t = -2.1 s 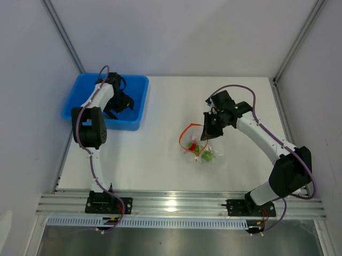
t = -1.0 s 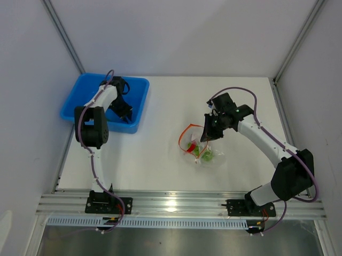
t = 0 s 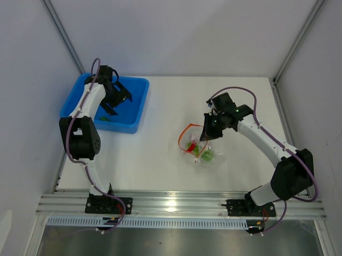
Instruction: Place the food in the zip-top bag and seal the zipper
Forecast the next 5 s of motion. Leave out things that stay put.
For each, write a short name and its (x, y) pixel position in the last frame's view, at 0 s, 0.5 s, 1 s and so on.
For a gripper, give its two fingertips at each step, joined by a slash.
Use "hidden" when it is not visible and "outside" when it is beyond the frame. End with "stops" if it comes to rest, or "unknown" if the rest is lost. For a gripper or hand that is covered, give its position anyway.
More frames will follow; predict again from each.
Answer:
blue plastic bin: (105, 103) (105, 106) (105, 107) (105, 107) (105, 107) (105, 107) (105, 107) (105, 107) (106, 107) (122, 103) (125, 105)
clear zip-top bag with orange zipper: (200, 148) (200, 148) (200, 148) (199, 146) (197, 144) (199, 136) (205, 124) (209, 117) (210, 111) (209, 108) (203, 110)
green chili pepper: (107, 120) (109, 125) (111, 127) (111, 127) (111, 127) (111, 127) (111, 127) (111, 127) (112, 128) (118, 121) (124, 121)
robot's left gripper: (118, 114)/(130, 102) (123, 130)/(135, 118) (132, 130)/(137, 125) (134, 116)/(134, 116) (123, 116)/(130, 107) (109, 119)/(120, 111) (112, 127)/(122, 121) (128, 118)/(136, 115) (142, 110)/(146, 107) (159, 95)/(163, 91) (133, 99)/(139, 91)
robot's right gripper: (201, 140)/(201, 140) (201, 141)/(201, 141) (201, 141)/(201, 141) (200, 141)/(200, 141) (199, 140)/(199, 140) (192, 120)/(192, 120) (213, 118)/(213, 118) (216, 112)/(216, 112) (214, 106)/(214, 106) (208, 103)/(208, 103) (201, 105)/(201, 105)

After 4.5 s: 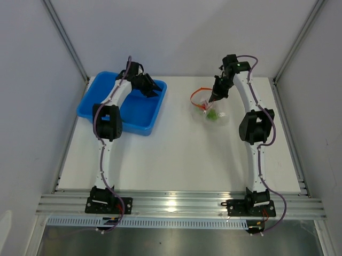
clear zip-top bag with orange zipper: (209, 108) (203, 110) (202, 110) (202, 109) (203, 109) (203, 109) (203, 109) (203, 111) (202, 120) (197, 131) (193, 139)
green chili pepper: (118, 121) (124, 121) (124, 122) (123, 124) (123, 124) (124, 122) (128, 108) (135, 107) (147, 107) (159, 117) (168, 122)
robot's left gripper: (158, 95)/(162, 91) (137, 98)/(141, 91) (112, 117)/(124, 108) (111, 127)/(123, 119) (115, 131)/(125, 126) (119, 125)/(121, 124) (120, 102)/(122, 100) (123, 100)/(126, 97) (142, 98)/(145, 96) (160, 103)/(164, 103) (159, 103)/(163, 103)
robot's right gripper: (209, 102)/(209, 102) (201, 105)/(201, 105) (200, 105)/(200, 105) (197, 102)/(197, 102) (199, 102)/(199, 102) (200, 102)/(200, 102) (200, 101)/(200, 101) (200, 102)/(200, 102) (200, 116)/(200, 116) (198, 121)/(198, 121) (196, 127)/(196, 127)

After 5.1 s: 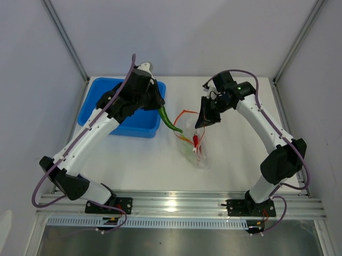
green chili pepper: (168, 122) (175, 124) (182, 133) (186, 141) (190, 148) (194, 153) (196, 155) (195, 154) stops
robot's left gripper: (159, 102)/(163, 102) (170, 103)/(174, 103) (179, 111)/(183, 112) (181, 124)/(190, 126) (169, 117)/(188, 123) (163, 122)/(180, 125) (179, 128)/(190, 130) (181, 129)/(181, 129) (175, 122)/(175, 122) (176, 122)/(176, 122) (179, 125)/(179, 125)
robot's right gripper: (196, 127)/(196, 127) (195, 128)/(195, 128) (193, 126)/(193, 126) (191, 127)/(191, 127) (192, 129)/(192, 129) (194, 132)/(194, 132) (195, 137)/(195, 137) (196, 139)/(201, 139) (198, 141)/(210, 139) (199, 157)/(209, 151) (206, 144)/(206, 144)

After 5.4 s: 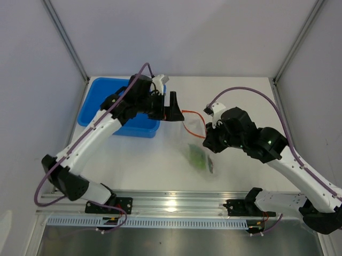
clear zip-top bag with orange zipper: (197, 145) (193, 151) (194, 158) (196, 163) (195, 162) (190, 159) (186, 157) (183, 155) stops
green chili pepper: (199, 155) (194, 162) (195, 170) (195, 173) (196, 169) (192, 166) (188, 163) stops
robot's left gripper: (168, 117)/(183, 119) (181, 118)/(185, 137) (190, 129)/(187, 152) (204, 144)/(195, 164) (200, 151)/(199, 155) (194, 153)/(194, 153) (192, 148)/(192, 148) (193, 148)/(193, 148) (196, 141)/(196, 146) (199, 138)/(199, 144) (203, 136)/(203, 140)
robot's right gripper: (204, 143)/(204, 143) (198, 151)/(198, 151) (198, 157)/(198, 157) (198, 158)/(198, 158) (200, 156)/(200, 156) (201, 155)/(205, 152) (203, 158)/(205, 157) (202, 148)/(202, 148) (199, 147)/(199, 147) stops

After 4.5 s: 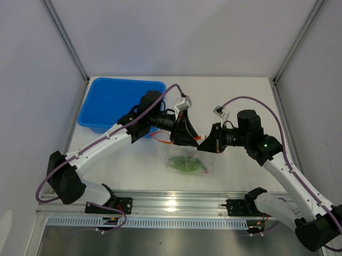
clear zip-top bag with orange zipper: (183, 154) (183, 154) (183, 154) (181, 155) (180, 155) (180, 155) (179, 155) (177, 158) stops
green chili pepper: (188, 162) (188, 162) (187, 162) (186, 162) (185, 162) (184, 162) (185, 161) (182, 163) stops
robot's left gripper: (199, 138)/(198, 145) (202, 136)/(202, 140) (203, 138)/(203, 138) (202, 140)/(202, 140) (201, 140)/(201, 140) (201, 138)/(201, 138) (199, 138)/(199, 138) (195, 142)/(195, 142) stops
robot's right gripper: (198, 148)/(198, 148) (197, 148)/(197, 148) (197, 149)/(197, 149) (198, 147)/(199, 147) (197, 148)/(198, 147) (197, 145)/(197, 145) (200, 140)/(200, 140) (197, 145)/(199, 144) (194, 148)/(195, 147) (191, 149)/(191, 149) (194, 146)/(194, 146)

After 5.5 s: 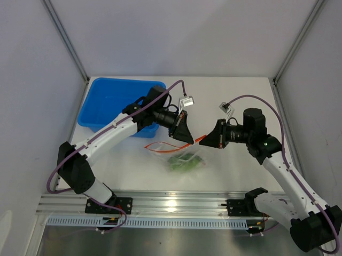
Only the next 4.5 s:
clear zip-top bag with orange zipper: (180, 155) (185, 154) (187, 152) (188, 152) (187, 152) (186, 152) (186, 152) (185, 153) (185, 152) (189, 151)
robot's left gripper: (194, 143)/(194, 143) (191, 143)/(191, 143) (187, 141)/(187, 141) (179, 141)/(179, 141) (179, 144)/(179, 144) (179, 144)/(179, 144) (179, 145)/(179, 145) (179, 145)/(179, 145) (179, 144)/(179, 144) (177, 142)/(177, 142)
robot's right gripper: (200, 142)/(200, 142) (207, 139)/(207, 139) (213, 136)/(213, 136) (218, 135)/(218, 135) (207, 130)/(212, 131) (207, 126)/(212, 127) (199, 131)/(202, 131) (198, 134)/(199, 134) (198, 135)/(198, 135) (209, 130)/(209, 130)

